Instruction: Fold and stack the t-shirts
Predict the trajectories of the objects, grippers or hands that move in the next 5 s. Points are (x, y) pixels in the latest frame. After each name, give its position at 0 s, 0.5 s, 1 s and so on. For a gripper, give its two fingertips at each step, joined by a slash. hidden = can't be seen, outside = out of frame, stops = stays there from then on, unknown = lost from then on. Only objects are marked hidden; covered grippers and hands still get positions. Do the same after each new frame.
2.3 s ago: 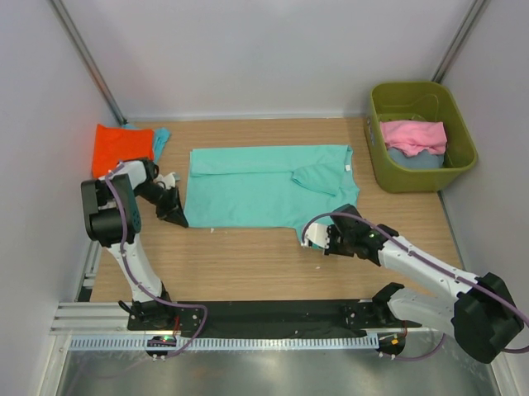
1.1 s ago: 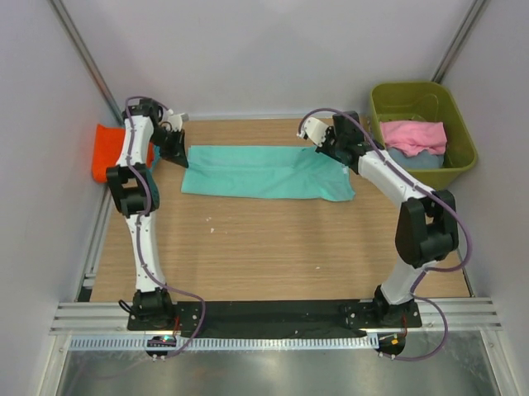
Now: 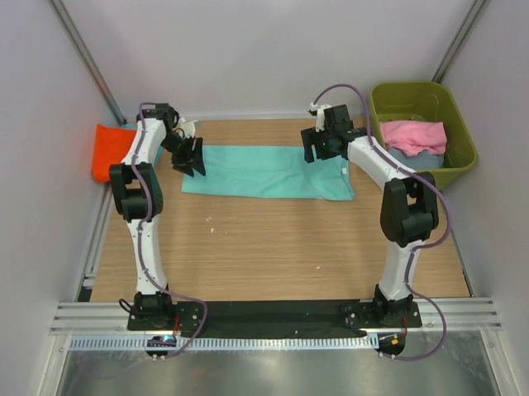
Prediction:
teal t-shirt: (268, 172) (268, 172) (269, 171) (269, 172) (270, 173) (270, 173) (271, 176) (268, 187) (263, 196) (267, 197) (271, 198)
robot's left gripper: (195, 176)/(205, 174) (194, 183)/(205, 183) (202, 205)/(214, 207) (205, 204)/(219, 213) (194, 210)/(204, 221) (197, 215)/(202, 222) (205, 228)/(205, 228) (234, 256)/(234, 256) (264, 268)/(264, 268) (283, 267)/(283, 268) (290, 269)/(292, 278)
robot's right gripper: (306, 159)/(325, 154) (309, 168)/(328, 167) (302, 152)/(320, 150) (300, 149)/(318, 146) (305, 143)/(324, 140) (309, 153)/(328, 149) (315, 167)/(334, 162) (302, 158)/(320, 153) (281, 153)/(298, 146) (280, 152)/(297, 145) (283, 150)/(301, 143)

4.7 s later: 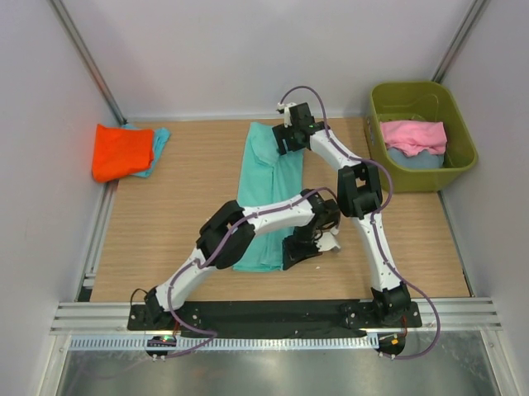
teal t-shirt: (269, 197) (272, 198) (274, 198) (274, 198) (274, 198) (274, 198) (274, 197) (276, 181) (275, 163) (273, 154) (273, 153)
robot's left gripper: (286, 270)/(286, 270) (298, 261)/(302, 286) (265, 215)/(284, 234) (230, 255)/(249, 246) (239, 260)/(252, 250) (241, 261)/(246, 256) (244, 261)/(245, 261) (252, 223)/(252, 223) (247, 172)/(247, 172) (242, 154)/(252, 149) (226, 168)/(238, 160)
robot's right gripper: (281, 151)/(298, 145) (290, 141)/(310, 134) (310, 156)/(330, 158) (305, 253)/(321, 266) (297, 254)/(309, 265) (296, 258)/(303, 265) (298, 264)/(298, 264) (304, 214)/(304, 214) (297, 175)/(297, 175) (290, 154)/(297, 159) (303, 165)/(311, 172)

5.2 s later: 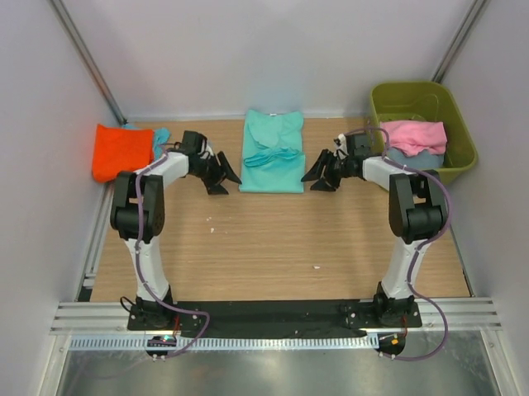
teal t-shirt: (273, 153) (273, 153) (273, 153) (275, 152) (278, 157) (279, 170) (275, 158) stops
robot's left gripper: (229, 191)/(240, 181) (237, 194)/(248, 183) (244, 192)/(250, 185) (247, 187)/(247, 187) (252, 171)/(252, 171) (254, 174)/(254, 174) (239, 134)/(256, 126) (233, 152)/(247, 145) (234, 166)/(248, 156) (237, 164)/(250, 153) (256, 165)/(262, 159)
robot's right gripper: (303, 180)/(311, 187) (300, 187)/(308, 195) (296, 188)/(301, 193) (301, 189)/(301, 189) (309, 172)/(309, 172) (310, 184)/(310, 184) (301, 130)/(315, 136) (302, 148)/(314, 156) (293, 143)/(301, 152) (284, 148)/(292, 157) (284, 157)/(293, 167)

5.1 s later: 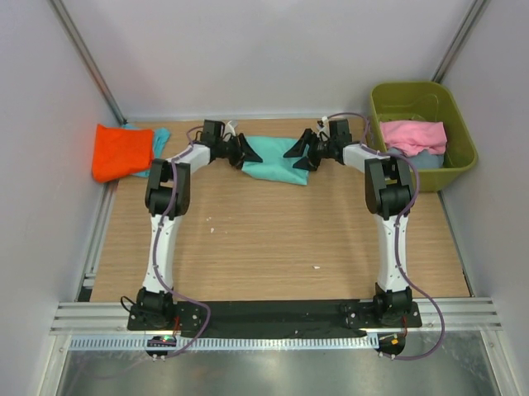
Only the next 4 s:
teal t-shirt: (276, 159) (257, 158) (188, 155) (168, 157) (150, 143) (139, 137) (130, 143) (125, 144) (125, 144)
robot's left gripper: (258, 165)/(262, 161) (244, 156)/(245, 156) (178, 145)/(179, 145) (149, 153)/(150, 154) (135, 131)/(136, 131) (116, 117)/(117, 117) (108, 99)/(132, 114) (200, 114)/(229, 126) (202, 149)/(232, 159)
robot's right gripper: (284, 157)/(293, 167) (294, 144)/(307, 151) (319, 150)/(335, 156) (343, 160)/(358, 168) (349, 166)/(363, 176) (358, 174)/(370, 186) (361, 176)/(373, 189) (369, 170)/(388, 182) (386, 165)/(413, 177)

